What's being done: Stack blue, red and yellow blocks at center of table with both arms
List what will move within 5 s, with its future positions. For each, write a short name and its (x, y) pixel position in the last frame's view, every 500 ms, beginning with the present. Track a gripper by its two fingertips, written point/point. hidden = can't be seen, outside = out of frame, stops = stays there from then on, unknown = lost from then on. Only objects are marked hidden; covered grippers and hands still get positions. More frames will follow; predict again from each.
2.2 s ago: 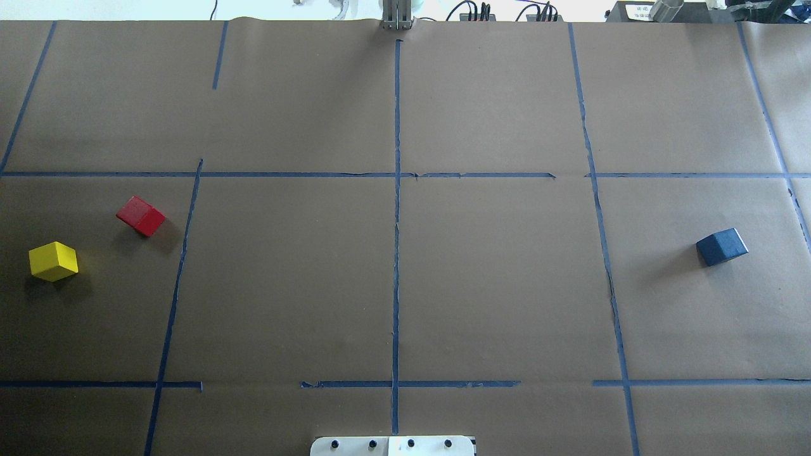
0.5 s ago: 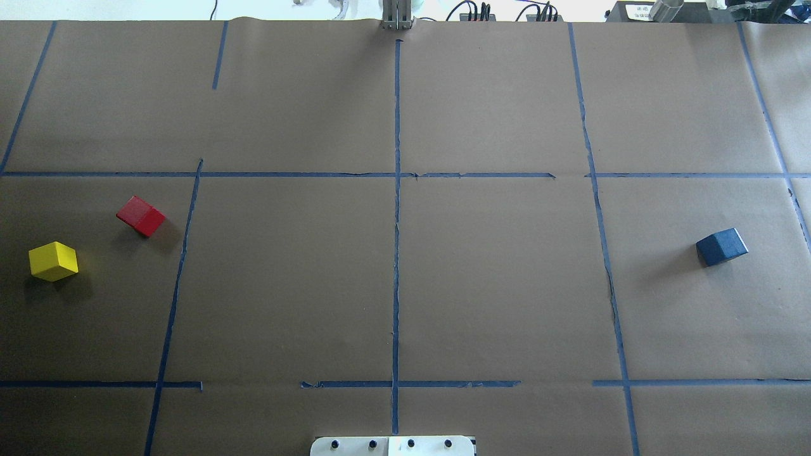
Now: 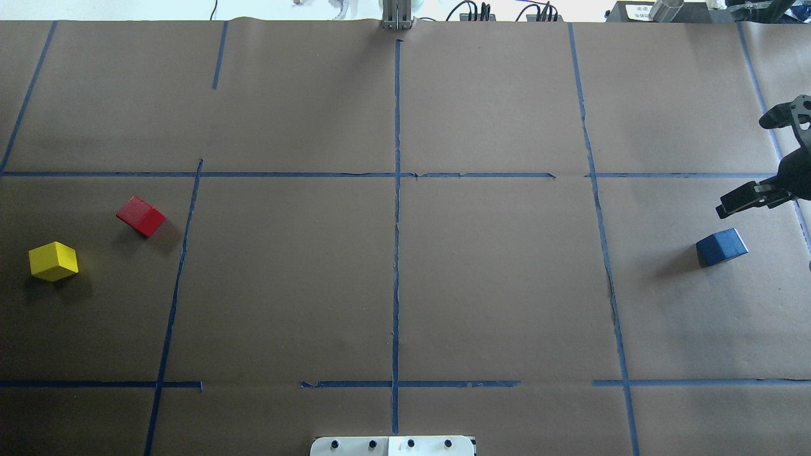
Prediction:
blue block: (722, 247) (722, 247) (722, 247) (711, 239) (655, 215) (540, 215) (424, 233) (402, 242) (399, 246) stops
robot's right gripper: (724, 216)/(770, 206) (719, 242)/(760, 234) (713, 254)/(753, 246) (706, 246)/(732, 240) (640, 209)/(665, 207) (477, 217)/(505, 223) (401, 228)/(428, 235) (391, 237)/(418, 243) (387, 244)/(414, 247) (383, 248)/(411, 250) (372, 231)/(419, 234)

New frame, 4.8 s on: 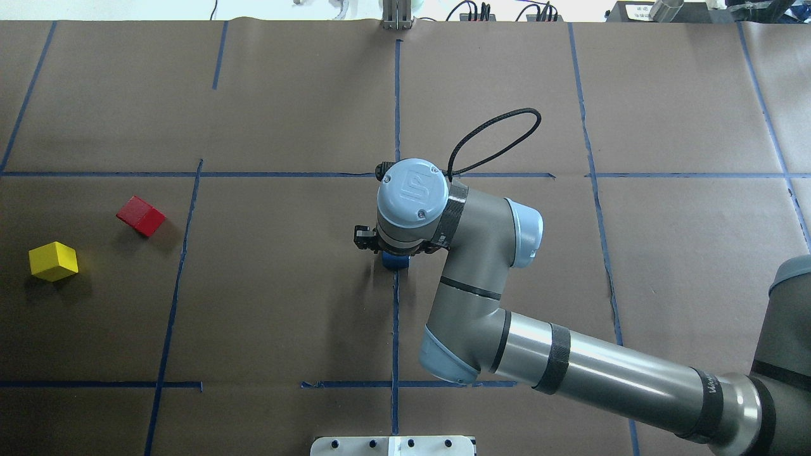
red block: (141, 217) (141, 217) (141, 217) (141, 217) (141, 217) (141, 217) (144, 218) (148, 218) (216, 190) (334, 208) (387, 241)
robot's left gripper: outside outside (11, 212)/(52, 224) (111, 207)/(140, 233) (110, 208)/(138, 235) (116, 210)/(146, 235) (131, 210)/(159, 231) (141, 213)/(160, 226) (204, 184)/(228, 188) (323, 205)/(352, 203) (378, 246)/(409, 246)
robot's right gripper: (375, 244)/(415, 247) (394, 203)/(444, 210) (485, 206)/(535, 210) (513, 215)/(562, 218) (515, 217)/(565, 220) (516, 217)/(565, 220) (516, 217)/(565, 220) (516, 216)/(566, 219) (560, 224)/(611, 228) (623, 225)/(675, 227) (650, 228)/(703, 228)

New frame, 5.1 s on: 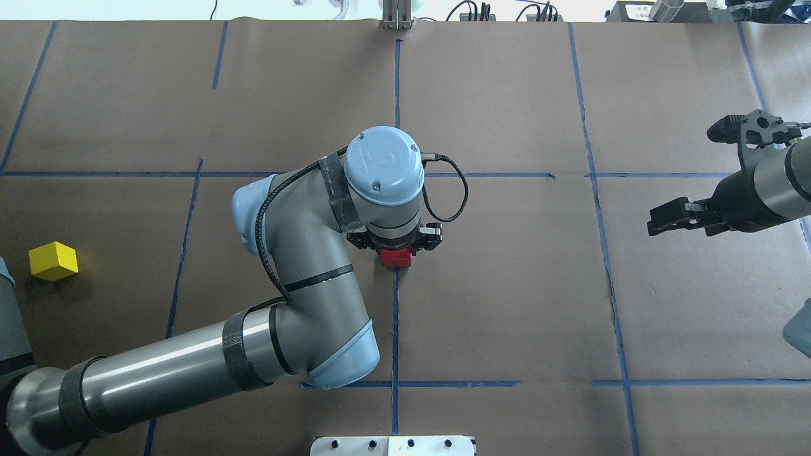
robot's left gripper: (381, 250)/(411, 251) (381, 245)/(410, 248) (381, 242)/(410, 245) (381, 242)/(410, 245) (381, 242)/(410, 245) (384, 241)/(412, 244) (383, 241)/(412, 244) (382, 242)/(411, 245) (376, 240)/(418, 244) (373, 214)/(426, 217) (269, 199)/(321, 209)

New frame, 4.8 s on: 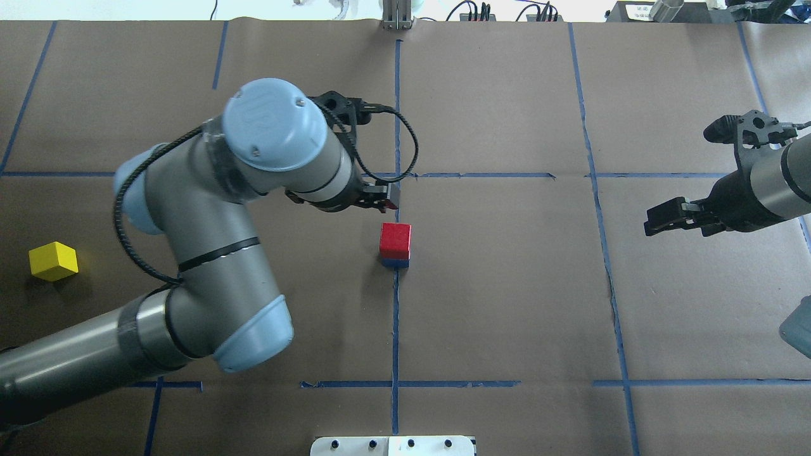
yellow block: (53, 261) (53, 261) (53, 261) (53, 261) (53, 261) (53, 261) (53, 261) (53, 261) (95, 234) (208, 202) (331, 204)
robot's left gripper: (326, 203)/(379, 208) (179, 194)/(227, 212) (40, 201)/(83, 224) (10, 239)/(64, 234) (8, 258)/(58, 243) (17, 267)/(65, 249) (24, 264)/(72, 246) (42, 267)/(75, 255) (75, 247)/(102, 238) (195, 197)/(222, 191) (319, 202)/(350, 201)
robot's right gripper: (648, 230)/(701, 230) (654, 229)/(706, 229) (655, 229)/(708, 230) (653, 228)/(706, 229) (652, 227)/(705, 227) (652, 226)/(705, 227) (652, 226)/(705, 227) (652, 226)/(705, 227) (656, 221)/(709, 221) (689, 196)/(743, 196) (747, 188)/(801, 183)

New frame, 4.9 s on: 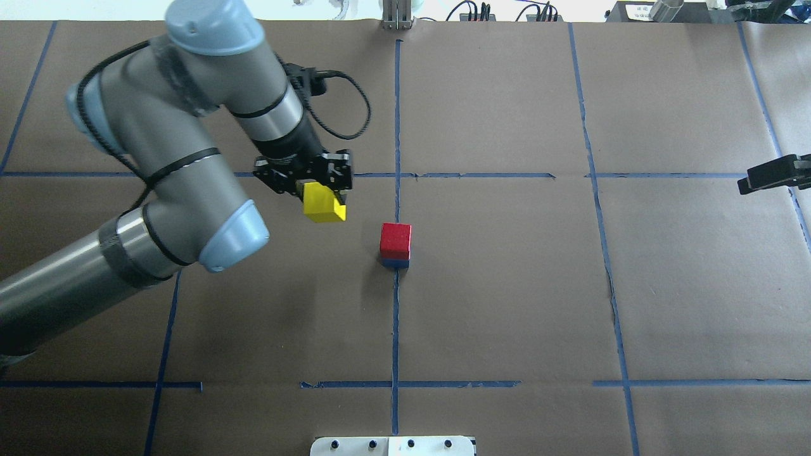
yellow block: (324, 203) (388, 213) (396, 226) stops
robot's left gripper: (308, 202)/(338, 200) (377, 218)/(409, 218) (386, 233)/(417, 233) (383, 229)/(413, 229) (378, 230)/(409, 230) (380, 229)/(411, 230) (377, 230)/(410, 231) (371, 226)/(423, 228) (334, 211)/(390, 211) (192, 200)/(248, 209) (5, 181)/(58, 204)
robot's right gripper: (742, 188)/(796, 183) (768, 190)/outside (769, 192)/outside (769, 193)/outside (769, 193)/outside (768, 193)/outside (767, 193)/outside (766, 191)/outside (768, 190)/outside (808, 181)/outside outside

